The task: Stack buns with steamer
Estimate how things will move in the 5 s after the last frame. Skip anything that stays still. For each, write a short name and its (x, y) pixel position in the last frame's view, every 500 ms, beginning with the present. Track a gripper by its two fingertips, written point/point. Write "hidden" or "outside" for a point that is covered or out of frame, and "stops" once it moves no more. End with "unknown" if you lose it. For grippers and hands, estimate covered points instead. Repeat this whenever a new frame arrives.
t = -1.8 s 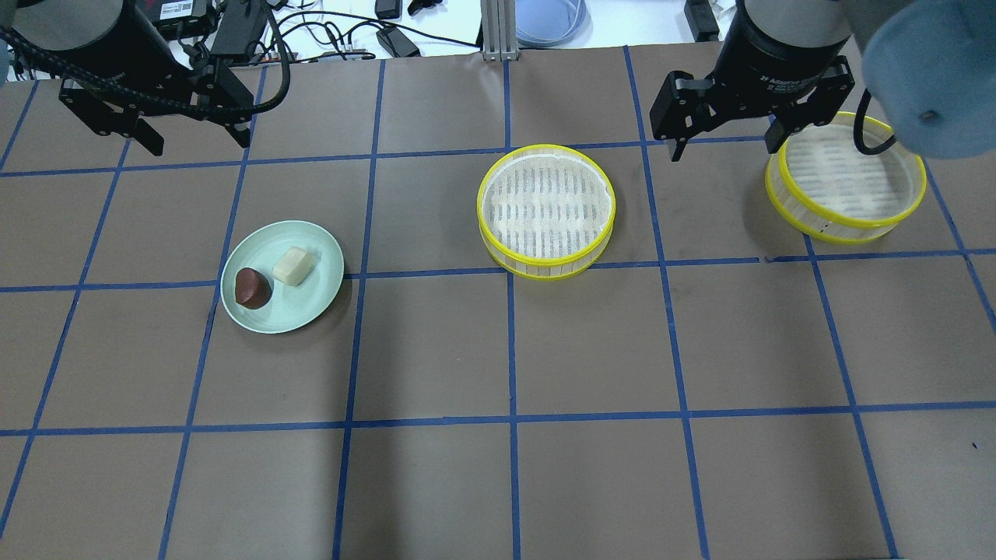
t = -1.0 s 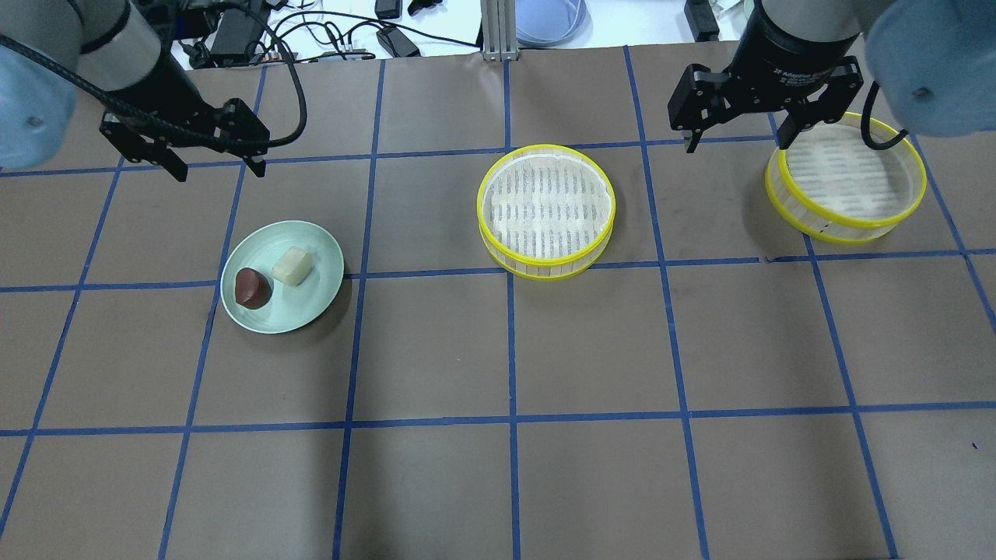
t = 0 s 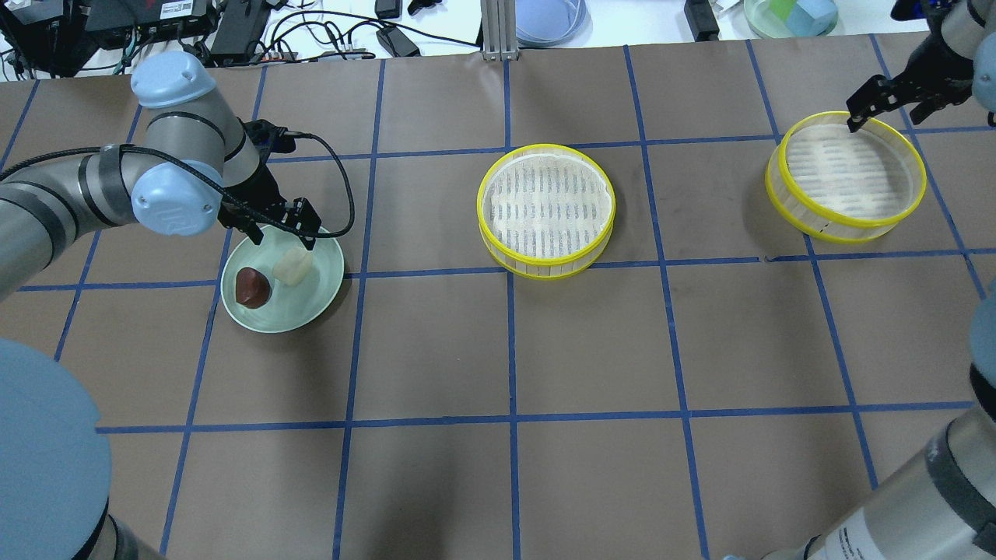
white bun: (293, 266) (293, 260) (335, 238) (405, 203) (472, 173) (493, 195) (505, 208) (504, 208) (504, 208) (504, 208) hidden
yellow-rimmed steamer tray: (845, 177) (845, 177) (845, 177) (845, 177) (845, 178) (846, 183) (847, 185) (825, 169) (726, 144) (627, 119) (570, 133)
robot's left gripper: (262, 240)/(311, 245) (289, 255)/(309, 257) (323, 200)/(330, 198) (405, 151)/(410, 147) (469, 166)/(474, 162) (498, 192)/(503, 188) (484, 199)/(517, 168) (397, 155)/(444, 124) (252, 159)/(310, 147) (215, 220)/(272, 211) (227, 255)/(282, 246)
robot's right gripper: (855, 126)/(914, 119) (889, 150)/(944, 141) (886, 167)/(941, 161) (891, 176)/(940, 172) (900, 179)/(922, 177) (906, 177)/(920, 176) (911, 177)/(916, 176) (922, 163)/(928, 163) (881, 121)/(887, 122) (729, 106)/(735, 106) (615, 139)/(621, 140)

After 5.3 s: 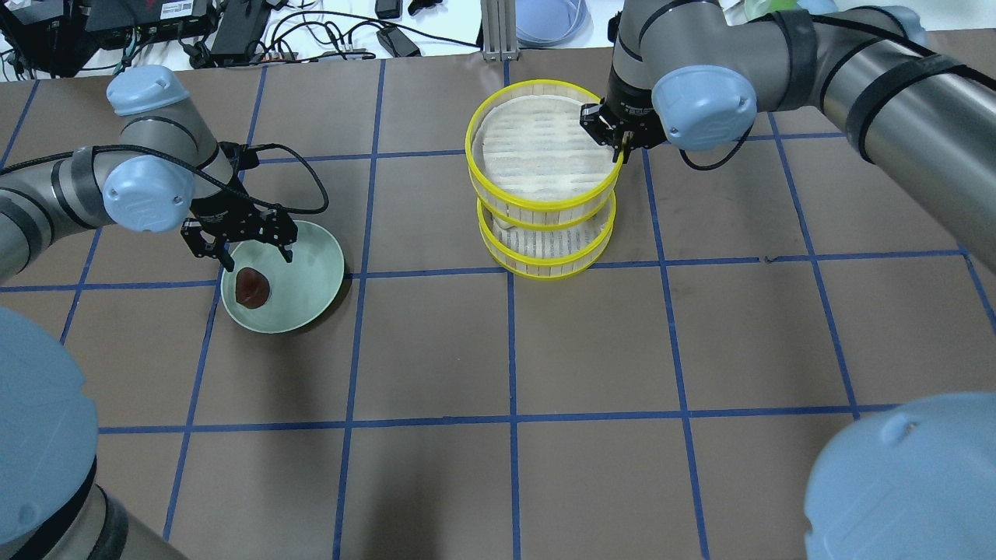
brown bun: (252, 288) (252, 288) (252, 288) (252, 288) (255, 288) (257, 283) (259, 260) (266, 234) (283, 208) (297, 186) (347, 159)
yellow-rimmed steamer tray: (543, 152) (549, 182) (548, 184) stops
robot's left gripper: (236, 267)/(289, 258) (240, 273)/(292, 267) (237, 276)/(289, 272) (227, 280)/(280, 276) (240, 283)/(282, 280) (260, 278)/(270, 276) (257, 255)/(267, 253) (265, 227)/(271, 225) (279, 200)/(285, 196) (294, 180)/(299, 175) (316, 160)/(321, 155)
robot's right gripper: (618, 158)/(623, 159) (622, 188)/(628, 188) (621, 190)/(626, 191) (619, 188)/(624, 188) (617, 195)/(623, 195) (616, 189)/(621, 190) (615, 190)/(621, 191) (617, 192)/(623, 192) (610, 189)/(632, 191) (608, 160)/(672, 166) (645, 161)/(730, 170)

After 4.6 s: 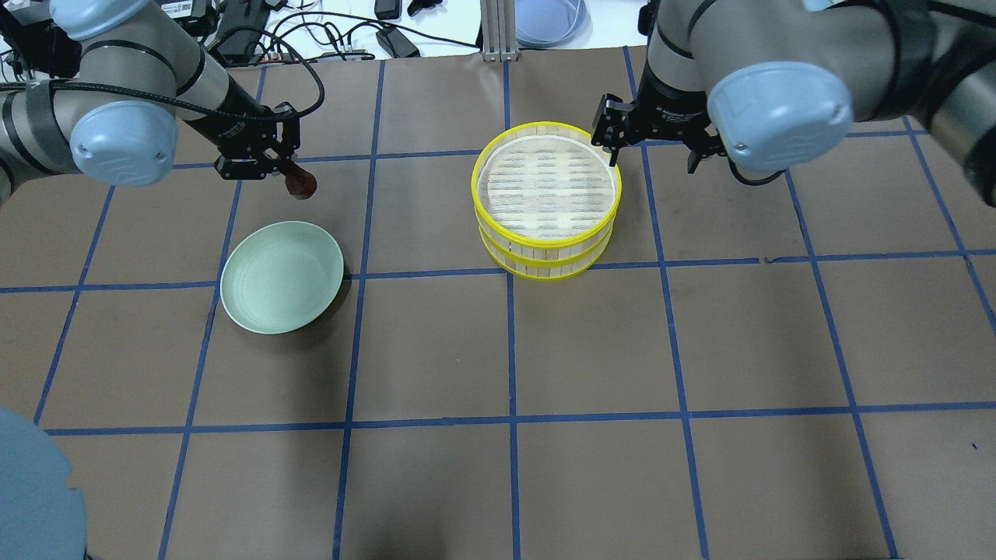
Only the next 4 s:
brown bun: (299, 182) (365, 151) (429, 122) (466, 140) (503, 158) stops
robot's left gripper: (295, 176)/(301, 171) (335, 153)/(339, 147) (421, 121)/(424, 114) (489, 134)/(491, 127) (504, 161)/(509, 147) (491, 169)/(513, 110) (404, 140)/(444, 93) (266, 156)/(326, 135) (199, 165)/(268, 151)
robot's right gripper: (617, 160)/(688, 167) (650, 163)/(738, 172) (661, 167)/(751, 165) (670, 166)/(761, 158) (665, 166)/(756, 157) (663, 168)/(752, 155) stops

